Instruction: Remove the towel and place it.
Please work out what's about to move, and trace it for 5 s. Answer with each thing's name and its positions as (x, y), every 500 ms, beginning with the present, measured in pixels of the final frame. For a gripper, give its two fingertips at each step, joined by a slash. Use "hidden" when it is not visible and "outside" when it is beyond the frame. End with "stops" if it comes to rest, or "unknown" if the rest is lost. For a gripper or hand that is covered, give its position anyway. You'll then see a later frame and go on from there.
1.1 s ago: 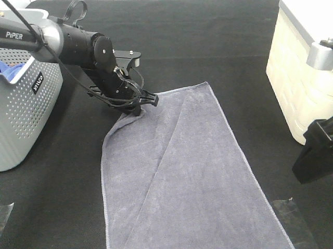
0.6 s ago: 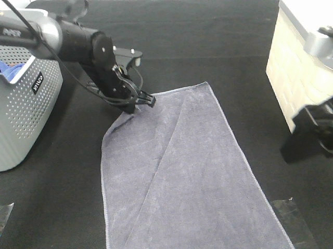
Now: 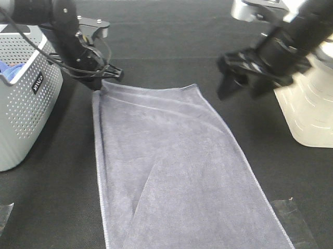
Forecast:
grey towel: (180, 176) (179, 176) (179, 176) (179, 176) (180, 170) (182, 156) (184, 158) (185, 160) stops
left gripper: (95, 90)/(99, 89) (93, 90)/(97, 89) (93, 89)/(98, 88) (94, 86)/(99, 85) (99, 73)/(103, 72) (108, 51)/(113, 49) (108, 49)/(116, 45) (108, 48)/(120, 42) (108, 47)/(122, 39) outside outside
right gripper: (221, 97)/(254, 96) (194, 81)/(221, 79) (184, 92)/(206, 89) (187, 101)/(202, 99) (203, 87)/(206, 86) (228, 49)/(231, 48) (226, 46)/(232, 45) (225, 42)/(232, 41) (231, 39)/(239, 38) (255, 38)/(261, 37) (279, 37)/(284, 36)

